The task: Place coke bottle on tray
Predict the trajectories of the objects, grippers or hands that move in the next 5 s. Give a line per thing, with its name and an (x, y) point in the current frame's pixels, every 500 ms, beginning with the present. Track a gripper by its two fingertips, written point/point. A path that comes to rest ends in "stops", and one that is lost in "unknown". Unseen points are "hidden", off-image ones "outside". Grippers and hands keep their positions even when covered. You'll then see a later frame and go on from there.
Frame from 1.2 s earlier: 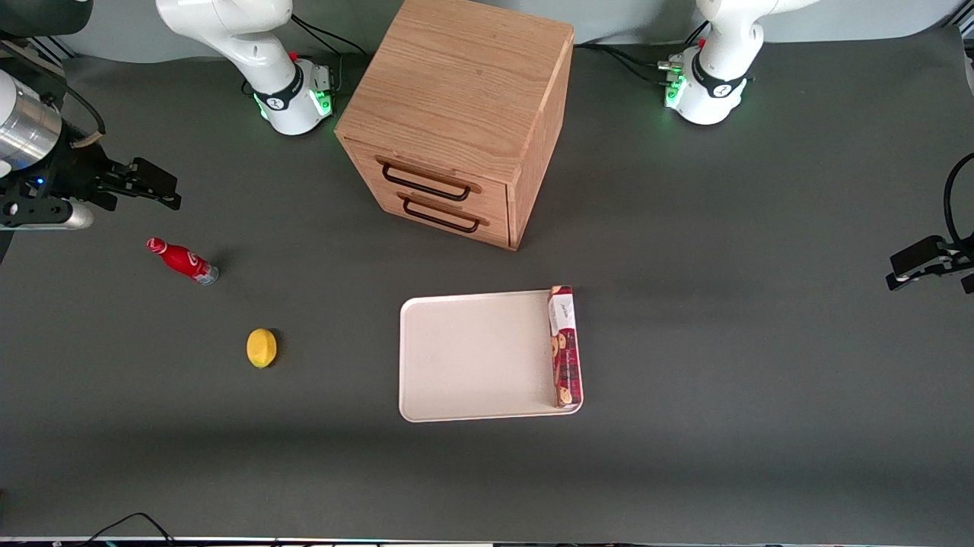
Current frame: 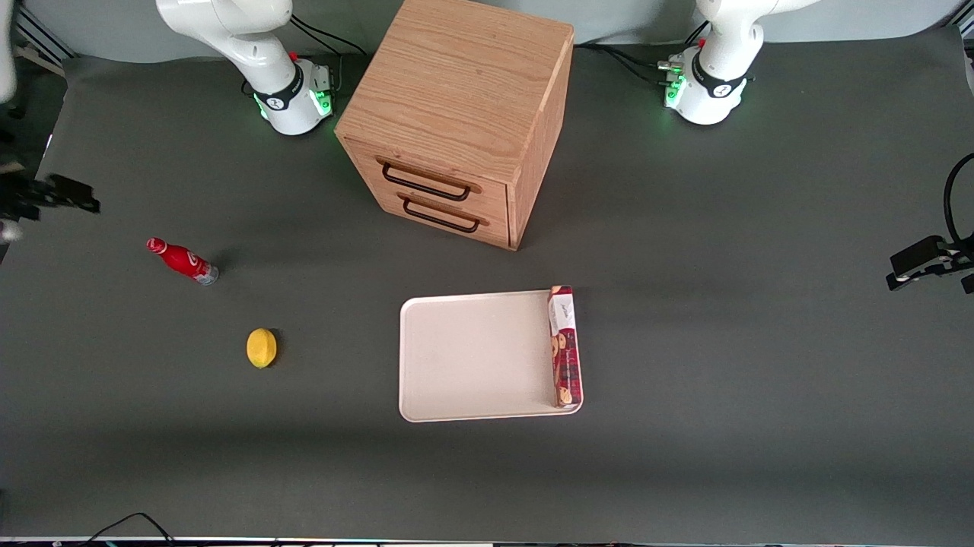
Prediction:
red coke bottle: (184, 261) (184, 261) (184, 261) (183, 262) (159, 253) (148, 232) (276, 248) (390, 296) (427, 325) stops
gripper: (41, 214)/(96, 207) (119, 249)/(164, 243) (144, 253)/(173, 249) (152, 253)/(167, 251) (121, 248)/(137, 246) (80, 210)/(101, 205) (246, 225)/(267, 223) (380, 284)/(397, 287) (409, 317)/(424, 320) (398, 313)/(440, 322) (260, 213)/(324, 218)

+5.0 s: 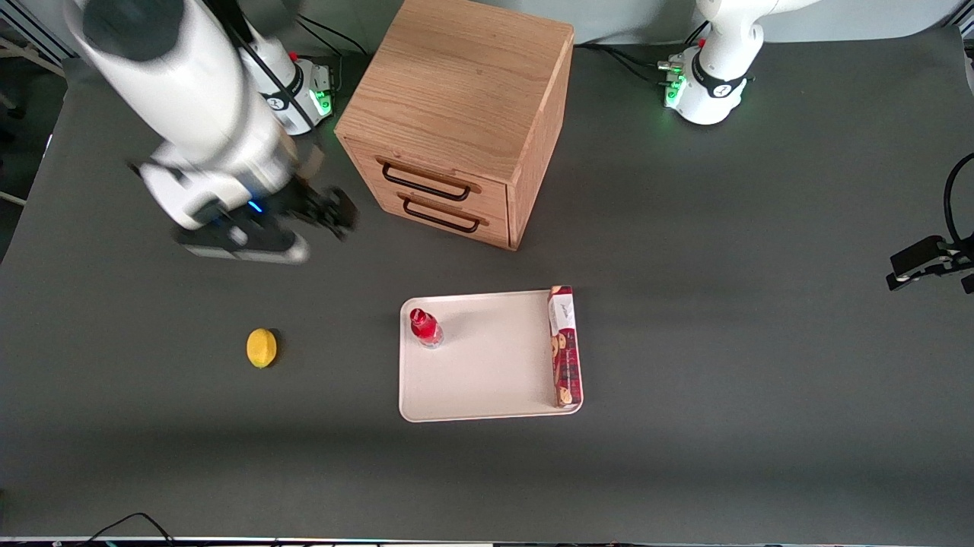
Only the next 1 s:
gripper: (277, 227)/(340, 232) (75, 135)/(146, 137) (111, 202)/(167, 204)

